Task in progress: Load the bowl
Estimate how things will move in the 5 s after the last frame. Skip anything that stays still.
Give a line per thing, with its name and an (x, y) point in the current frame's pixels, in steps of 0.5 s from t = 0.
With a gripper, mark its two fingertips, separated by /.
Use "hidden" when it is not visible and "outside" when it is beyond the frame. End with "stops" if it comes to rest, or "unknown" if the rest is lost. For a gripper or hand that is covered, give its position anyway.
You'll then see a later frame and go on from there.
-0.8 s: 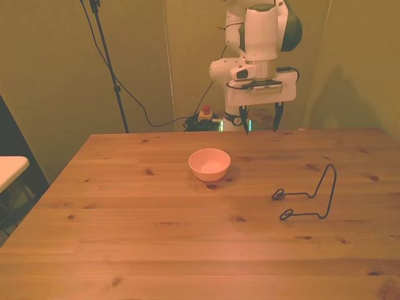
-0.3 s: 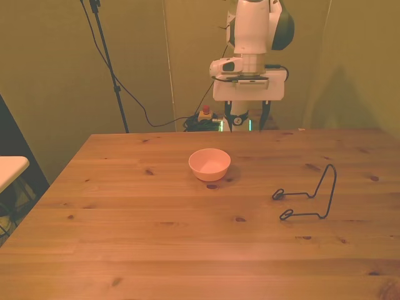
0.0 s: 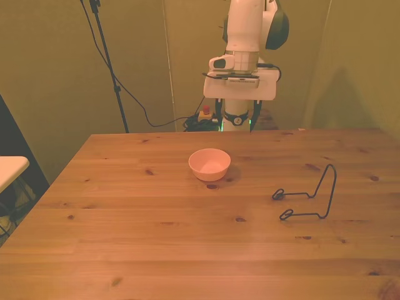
pink plastic bowl: (209, 164) (209, 164) (208, 164) (206, 164) (205, 164) (200, 167) (217, 153) (257, 158) (295, 169) (306, 178) (309, 184)
gripper: (220, 131)/(246, 132) (218, 148)/(243, 152) (214, 163)/(240, 168) (214, 165)/(235, 169) (215, 170)/(223, 172) (216, 171)/(216, 171) (229, 151)/(229, 151) (279, 156)/(279, 156) (312, 154)/(312, 154) (321, 162)/(321, 162) (324, 169)/(324, 169)

